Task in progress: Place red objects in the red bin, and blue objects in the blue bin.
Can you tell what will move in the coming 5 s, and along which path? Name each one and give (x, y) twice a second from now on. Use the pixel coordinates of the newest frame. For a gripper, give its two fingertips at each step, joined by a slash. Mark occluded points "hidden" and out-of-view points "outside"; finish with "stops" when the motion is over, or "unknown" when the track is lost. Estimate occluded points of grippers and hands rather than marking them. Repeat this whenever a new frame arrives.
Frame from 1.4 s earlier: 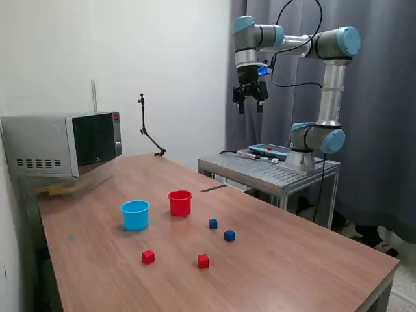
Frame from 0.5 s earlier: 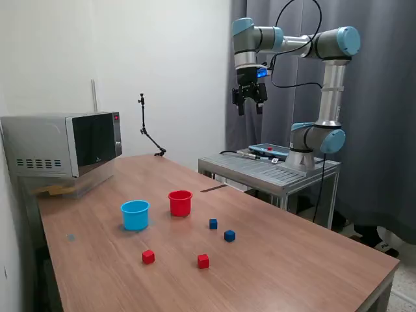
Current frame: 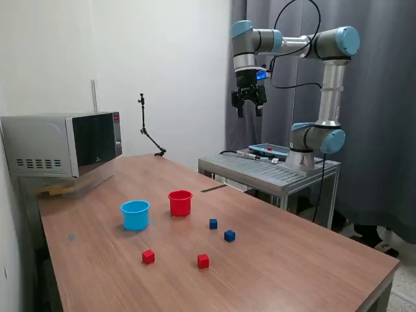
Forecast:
gripper: (242, 117)/(259, 116) (240, 120)/(256, 119) (240, 120)/(256, 119) (240, 120)/(256, 119) (240, 119)/(257, 118) (240, 119)/(257, 118) (240, 120)/(256, 119) (229, 140)/(243, 141) (227, 176)/(241, 181) (224, 196)/(234, 204) (217, 202)/(222, 213)

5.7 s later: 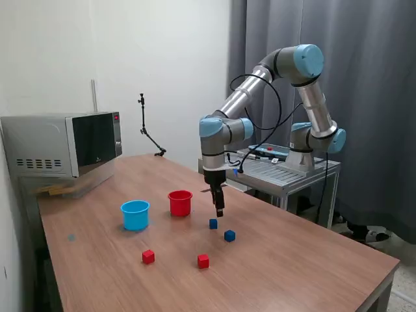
blue cube: (213, 224) (213, 224) (213, 224) (213, 224) (213, 224) (213, 224) (213, 224) (213, 224) (212, 222) (200, 206) (175, 186)
gripper: (216, 204)/(220, 216) (216, 207)/(221, 218) (220, 214)/(227, 226) (219, 214)/(225, 226) (215, 218)/(220, 230) (212, 219)/(217, 231) (210, 218)/(214, 230) (211, 223)/(212, 227) (211, 225)/(211, 225) (198, 207)/(198, 207) (174, 189)/(174, 189)

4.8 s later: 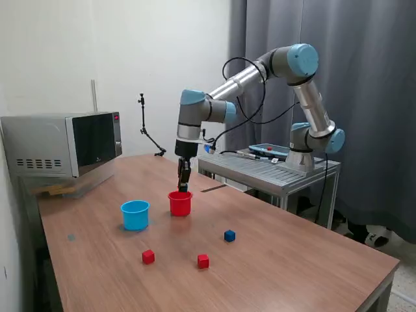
blue cube: (183, 187) (163, 185) (148, 186) (142, 195) (139, 194) (136, 194) hidden hidden hidden hidden hidden
gripper: (182, 190)/(182, 190) (162, 189)/(162, 189) (146, 189)/(146, 189) (141, 199)/(141, 199) (137, 199)/(137, 199) (135, 197)/(135, 197) (135, 200)/(135, 200) (132, 193)/(141, 202) (162, 198)/(175, 206) (205, 196)/(225, 203) (242, 217)/(267, 221)

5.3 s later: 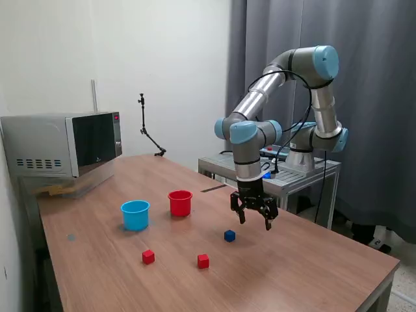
gripper: (244, 223)/(268, 228) (236, 224)/(257, 233) (224, 218)/(243, 228) (219, 220)/(237, 230) (224, 224)/(243, 234) (222, 225)/(241, 235) (222, 227)/(241, 238) (223, 229)/(242, 240) stops

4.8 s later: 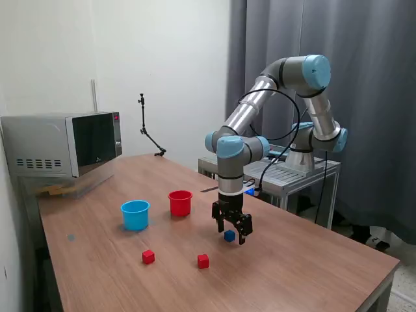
blue cube: (229, 236) (230, 236) (222, 224) (201, 189) (170, 177) (152, 186) (143, 191) (136, 196) hidden hidden hidden
gripper: (222, 232)/(242, 243) (231, 240)/(231, 240) (231, 240)/(231, 240) (205, 197)/(205, 197) (167, 178)/(167, 178) (150, 190)/(150, 190) (141, 197)/(141, 197) (136, 199)/(136, 199) (134, 200)/(134, 200) (135, 201)/(135, 201) (133, 194)/(142, 204)

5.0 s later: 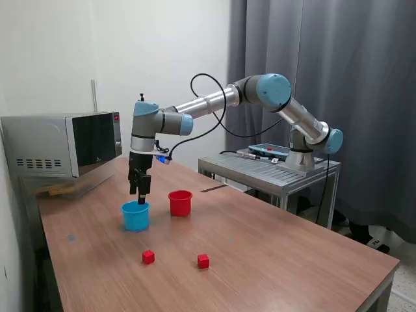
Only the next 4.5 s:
gripper: (133, 194)/(142, 204) (164, 202)/(182, 212) (197, 212)/(217, 223) (219, 229)/(234, 244) (220, 242)/(233, 259) (211, 242)/(222, 259) (210, 248)/(222, 266) (206, 250)/(218, 267) (200, 250)/(212, 267) (198, 253)/(210, 270)

